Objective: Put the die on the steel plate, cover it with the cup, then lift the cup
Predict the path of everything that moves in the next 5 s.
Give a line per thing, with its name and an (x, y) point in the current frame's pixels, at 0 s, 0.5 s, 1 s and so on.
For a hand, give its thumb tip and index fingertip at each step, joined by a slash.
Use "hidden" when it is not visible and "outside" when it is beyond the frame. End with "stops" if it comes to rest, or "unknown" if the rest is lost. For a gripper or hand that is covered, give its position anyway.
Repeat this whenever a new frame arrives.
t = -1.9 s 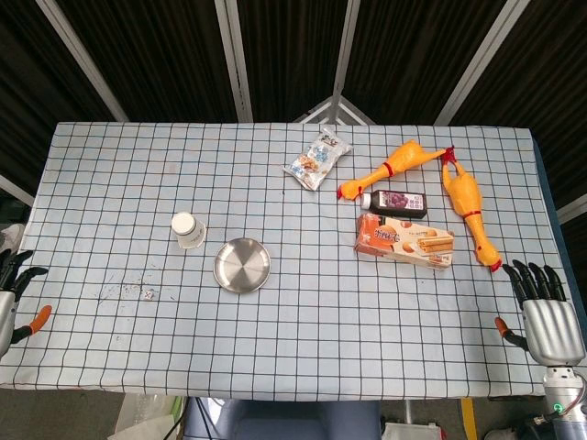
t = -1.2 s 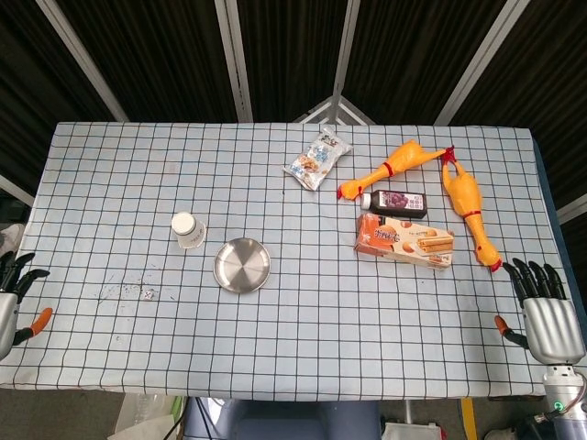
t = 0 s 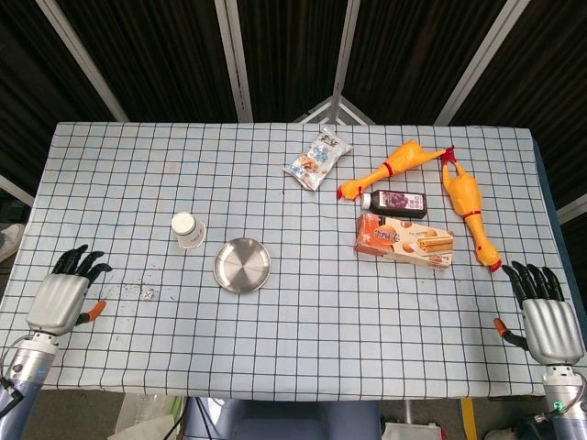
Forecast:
small white die: (149, 294) (149, 294) (149, 294) (149, 294) (149, 294) (149, 294) (149, 294) (152, 295) (184, 298) hidden hidden
left robot hand: (104, 302)/(111, 269) (119, 303)/(126, 278) (138, 302)/(145, 280) (143, 304)/(149, 284) (146, 303)/(151, 287) (147, 300)/(151, 290) (149, 299)/(152, 290) (150, 299)/(153, 290) (183, 303)/(187, 294) (224, 289)/(231, 280) (244, 268)/(252, 256)

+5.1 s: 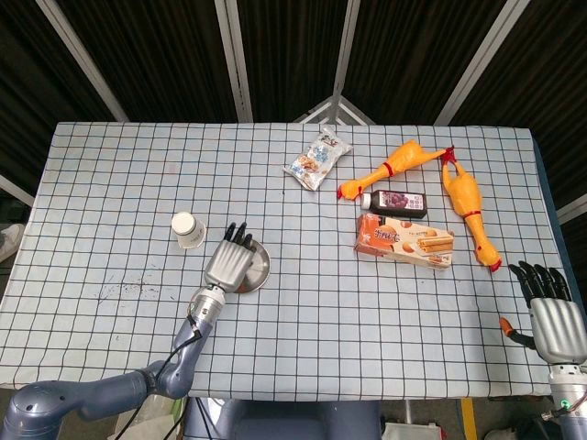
white paper cup: (188, 230) (188, 230) (188, 230) (188, 230) (188, 230) (188, 230) (188, 230) (189, 230) (192, 228) (198, 227) (217, 230)
left robot hand: (245, 265)/(252, 251) (243, 266)/(255, 247) (240, 272)/(254, 237) (212, 248)/(221, 209) (188, 243)/(192, 199) (188, 243)/(189, 191) (184, 238)/(183, 195) (184, 239)/(184, 205) (189, 237)/(190, 208) (194, 235)/(194, 206) (212, 238)/(213, 209)
right robot hand: (502, 319)/(510, 266) (498, 320)/(504, 266) (498, 320)/(504, 266) (495, 321)/(502, 267) (493, 322)/(499, 269) (492, 322)/(497, 269) (492, 323)/(497, 270) (490, 324)/(495, 272) (488, 325)/(493, 274) stops

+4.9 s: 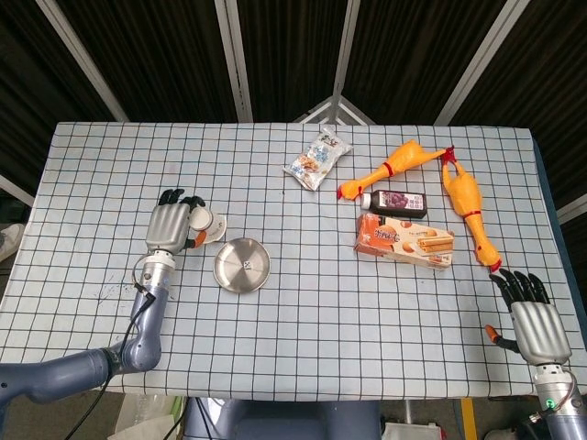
white paper cup: (208, 225) (251, 250) (248, 260) (253, 261) (254, 260) (253, 262) (253, 263) (246, 258) (254, 256) (258, 262) (249, 260)
left robot hand: (204, 233)/(204, 204) (243, 259)/(250, 228) (241, 269)/(249, 240) (247, 269)/(255, 241) (248, 269)/(256, 242) (246, 272)/(254, 245) (246, 273)/(254, 246) (240, 268)/(249, 240) (247, 267)/(257, 241) (251, 273)/(260, 247) (240, 270)/(249, 244)

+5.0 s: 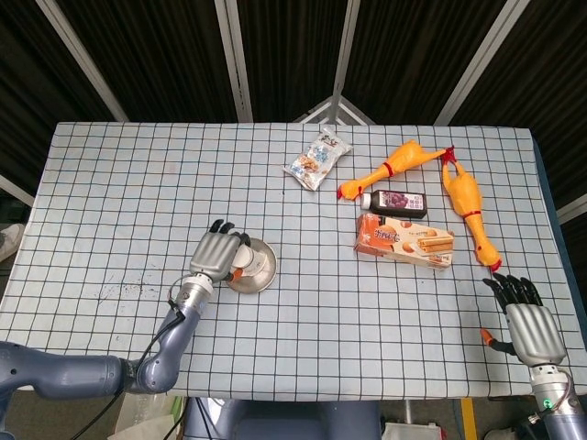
white paper cup: (249, 260) (249, 253) (266, 271) (255, 263) (260, 263) (258, 262) (255, 260) (260, 262) (261, 263) (261, 259) (247, 248)
round steel plate: (249, 266) (249, 265) (260, 276) (258, 273) (257, 272) (257, 273) (255, 272) (256, 272) (258, 276) stops
left robot hand: (240, 270)/(249, 244) (242, 266)/(251, 239) (263, 285)/(272, 258) (249, 275)/(259, 249) (255, 277)/(265, 251) (253, 275)/(264, 250) (249, 273)/(260, 247) (253, 275)/(263, 250) (254, 275)/(263, 251) (254, 270)/(264, 246) (242, 258)/(249, 233)

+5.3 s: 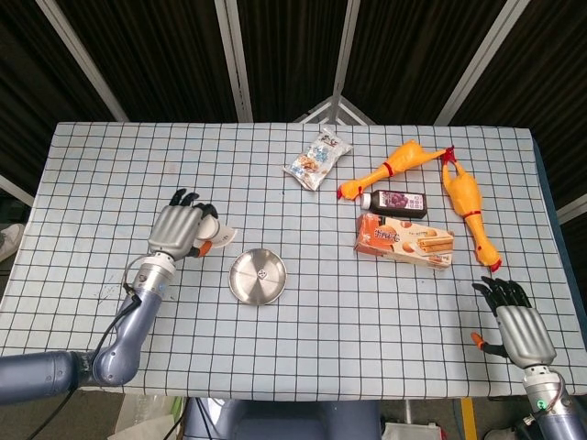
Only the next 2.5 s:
white paper cup: (214, 232) (176, 233) (173, 237) (176, 241) stops
left robot hand: (209, 243)/(216, 216) (173, 243)/(177, 219) (170, 248)/(172, 221) (175, 253)/(177, 219) (172, 258)/(177, 209) (136, 287)/(141, 246)
right robot hand: (472, 334)/(473, 285) (474, 334)/(473, 285) (473, 334)/(472, 286) (471, 335)/(471, 286) (475, 333)/(476, 284) (491, 325)/(496, 275)

